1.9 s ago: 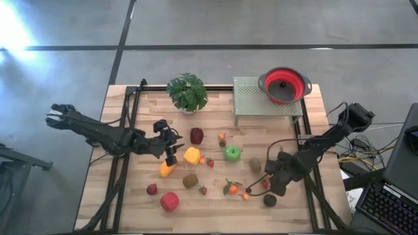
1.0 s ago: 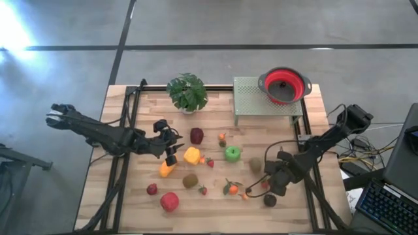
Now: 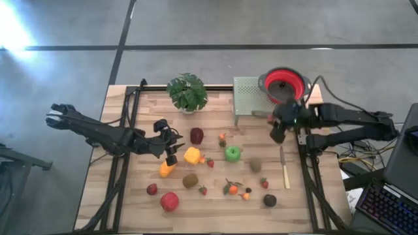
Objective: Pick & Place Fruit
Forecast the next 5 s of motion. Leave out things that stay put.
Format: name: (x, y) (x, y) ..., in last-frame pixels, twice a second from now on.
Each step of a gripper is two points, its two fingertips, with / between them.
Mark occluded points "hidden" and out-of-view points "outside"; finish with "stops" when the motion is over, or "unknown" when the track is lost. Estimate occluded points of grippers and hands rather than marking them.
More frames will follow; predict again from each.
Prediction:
small orange fruit: (271, 119) hidden hidden hidden hidden hidden hidden hidden (290, 93) stops
robot's right gripper: (268, 121)/(271, 117) (280, 87)/(284, 83) (281, 85)/(285, 82) (282, 86)/(287, 82) (283, 86)/(288, 81) (284, 82)/(290, 78) (277, 92)/(280, 88) (265, 126)/(267, 120) (268, 154)/(270, 148) (273, 171)/(277, 164) (268, 184)/(274, 176)

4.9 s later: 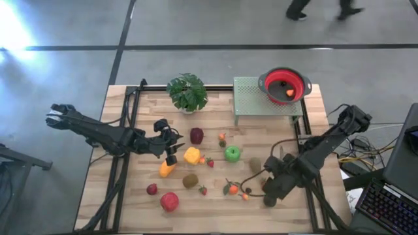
red strawberry: (265, 183) (265, 183) (265, 183) hidden hidden hidden hidden hidden hidden (275, 84) hidden
robot's right gripper: (269, 182)/(274, 175) (266, 190)/(274, 181) (264, 189)/(273, 180) (263, 190)/(271, 183) (261, 188)/(268, 181) (258, 187)/(262, 182) (260, 184)/(263, 179) (261, 149)/(264, 144) (267, 109)/(272, 105) (275, 88)/(280, 85) (279, 88)/(284, 84)

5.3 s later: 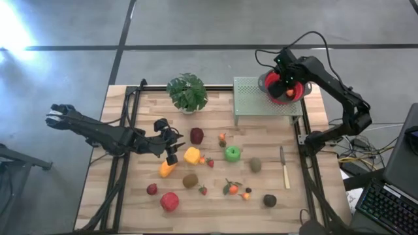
robot's right gripper: (281, 88)/(286, 84) (280, 88)/(289, 82) (279, 85)/(287, 79) (260, 113)/(263, 106) (251, 135)/(253, 130) (244, 144)/(246, 138) (238, 151)/(240, 144) (233, 155)/(235, 149) (231, 157)/(232, 152) (232, 155)/(234, 149) (232, 153)/(234, 148)

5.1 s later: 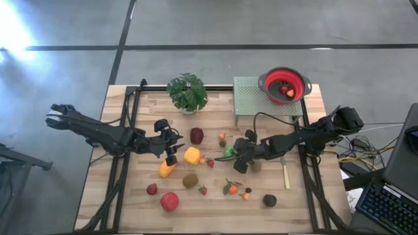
red strawberry: (283, 89) (283, 89) (283, 89) (283, 89) (283, 89) hidden hidden (283, 89) (283, 89) hidden (292, 95)
green apple: (233, 154) (233, 153) (233, 153) (238, 144) (244, 121) (255, 93) (266, 86) (277, 79) (283, 80) (287, 86) (287, 87)
robot's right gripper: (232, 153)/(233, 148) (232, 151)/(233, 151) (231, 151)/(231, 151) (237, 141)/(237, 141) (245, 117)/(245, 117) (256, 88)/(256, 88) (266, 75)/(266, 75) (278, 73)/(278, 73) (284, 75)/(284, 75) (284, 79)/(284, 79) (284, 81)/(284, 81)

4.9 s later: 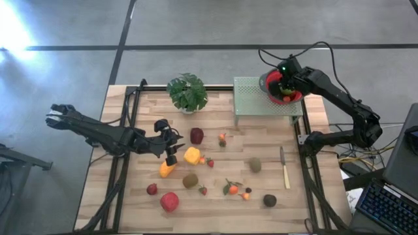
robot's right gripper: (284, 80)/(284, 80) (283, 80)/(284, 80) (281, 80)/(286, 78) (276, 73)/(282, 71) (263, 81)/(266, 78) (251, 101)/(253, 98) (247, 120)/(249, 115) (246, 134)/(247, 130) (246, 150)/(247, 144) (241, 166)/(242, 159) (242, 175)/(243, 169)

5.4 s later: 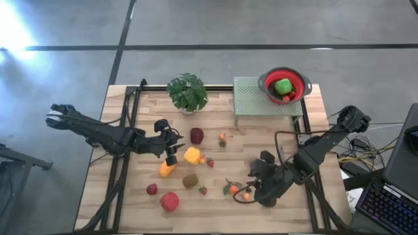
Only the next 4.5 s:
small orange fruit: (246, 196) (246, 196) hidden hidden hidden hidden hidden hidden hidden (255, 118)
robot's right gripper: (248, 183)/(249, 177) (248, 195)/(249, 187) (247, 204)/(248, 194) (245, 204)/(246, 196) (245, 202)/(246, 193) (245, 202)/(245, 196) (245, 203)/(245, 197) (250, 185)/(250, 178) (249, 159)/(250, 153) (253, 125)/(255, 120)

